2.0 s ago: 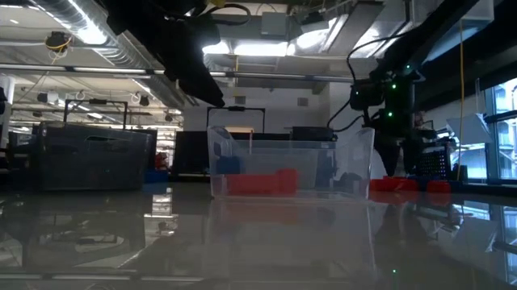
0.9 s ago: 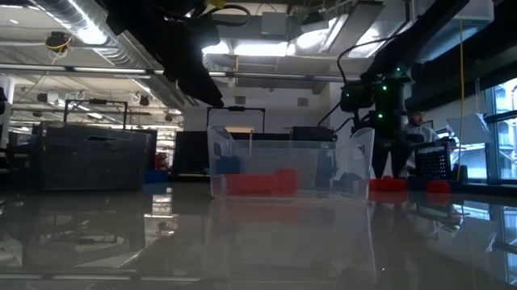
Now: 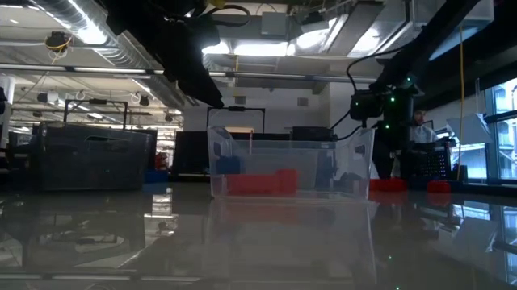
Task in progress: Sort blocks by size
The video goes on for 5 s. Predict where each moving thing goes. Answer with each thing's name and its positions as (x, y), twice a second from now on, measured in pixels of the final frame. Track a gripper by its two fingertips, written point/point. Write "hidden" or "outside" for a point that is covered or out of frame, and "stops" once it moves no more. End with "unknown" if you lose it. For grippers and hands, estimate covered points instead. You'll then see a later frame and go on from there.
small red block: (388, 181) (388, 181) (385, 168) (358, 145) (326, 122) (299, 111) (294, 135) hidden hidden hidden hidden
robot's left gripper: (221, 106)/(219, 99) (221, 106)/(219, 99) (221, 106)/(219, 99) (221, 104)/(219, 97) (211, 79)/(207, 69) (216, 76)/(213, 67) (220, 89)/(219, 80) stops
robot's right gripper: (384, 186)/(402, 185) (387, 190)/(398, 190) (376, 173)/(385, 172) (353, 142)/(360, 145) (317, 120)/(323, 124) (287, 109)/(293, 113) (286, 132)/(293, 134) (305, 116)/(314, 118) (368, 127)/(379, 124) (377, 161)/(389, 159) (381, 180)/(392, 175)

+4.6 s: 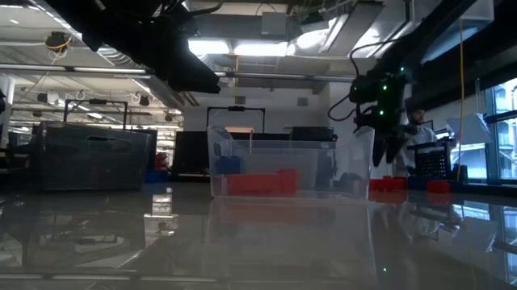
small red block: (387, 180) (387, 180) (387, 180) (387, 180) (386, 180) (385, 180) (363, 160) (336, 135) (309, 110) hidden hidden
robot's right gripper: (375, 166)/(388, 164) (380, 180)/(391, 175) (377, 180)/(387, 177) (376, 181)/(387, 179) (377, 188)/(386, 185) (377, 187)/(383, 185) (370, 170)/(376, 169) (337, 136)/(342, 136) (306, 113)/(310, 115) (292, 111)/(297, 114) (287, 125)/(293, 126)

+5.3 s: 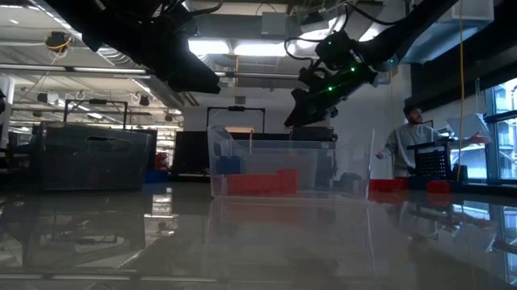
small blue block: (455, 187) (455, 187) (455, 187) (455, 187) (455, 187) (456, 187) (459, 187) (450, 187) (416, 187) stops
robot's right gripper: (286, 125)/(294, 126) (336, 108)/(344, 107) (401, 135)/(411, 128) (436, 156)/(441, 151) (458, 170)/(458, 170) (452, 181)/(453, 181) (459, 184)/(459, 183) (446, 185)/(446, 184) (407, 175)/(407, 174) (403, 150)/(403, 150) (427, 169)/(428, 168)

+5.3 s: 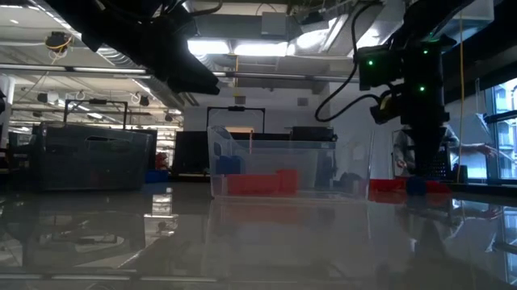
small blue block: (416, 187) (416, 187) (415, 186) (414, 184) (338, 137) (299, 126) hidden hidden hidden hidden hidden
robot's left gripper: (219, 92)/(217, 83) (219, 91)/(218, 82) (219, 91)/(218, 82) (219, 91)/(218, 82) (219, 91)/(218, 82) (219, 91)/(218, 82) (219, 91)/(218, 82) (219, 91)/(218, 82) (219, 91)/(218, 81) (190, 108)/(197, 105) (151, 139)/(164, 140)
robot's right gripper: (426, 170)/(428, 167) (412, 177)/(413, 173) (416, 190)/(416, 185) (415, 185)/(414, 182) (343, 135)/(345, 136) (287, 120)/(292, 120) (287, 131)/(292, 131) (285, 128)/(291, 129) (284, 128)/(294, 129) (301, 104)/(311, 106) (306, 115)/(315, 118)

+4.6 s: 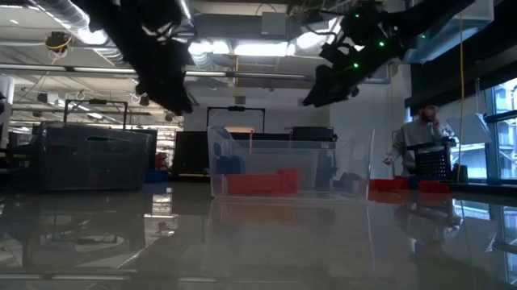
large blue block: (155, 176) (155, 176) (155, 176) (155, 176) (157, 175) (191, 115) (228, 86) (252, 100) (328, 168) (317, 186) (317, 186)
robot's left gripper: (180, 115)/(189, 113) (145, 146)/(158, 148) (141, 168)/(154, 171) (147, 175)/(157, 178) (152, 168)/(157, 170) (199, 113)/(203, 110) (242, 82)/(243, 73) (263, 101)/(263, 94) (254, 92)/(251, 79) (153, 74)/(134, 51) (37, 70)/(0, 30)
robot's right gripper: (305, 105)/(315, 107) (305, 115)/(313, 118) (302, 112)/(310, 115) (302, 112)/(310, 115) (303, 114)/(310, 117) (304, 116)/(313, 119) stops

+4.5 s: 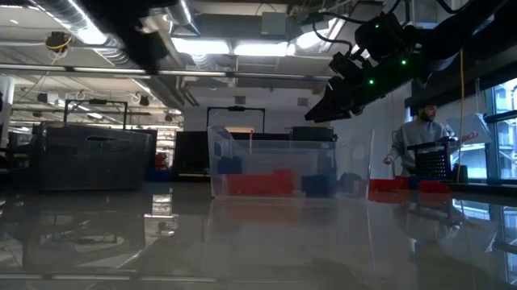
large red block: hidden hidden hidden hidden hidden hidden hidden (196, 54) (249, 87) (280, 122) (275, 149)
robot's left gripper: (153, 74)/(134, 51) (37, 70)/(0, 30) outside outside outside outside (54, 87)/(29, 82) (197, 63)/(192, 60) (251, 89)/(252, 89) (277, 133)/(278, 135) (265, 145)/(267, 145)

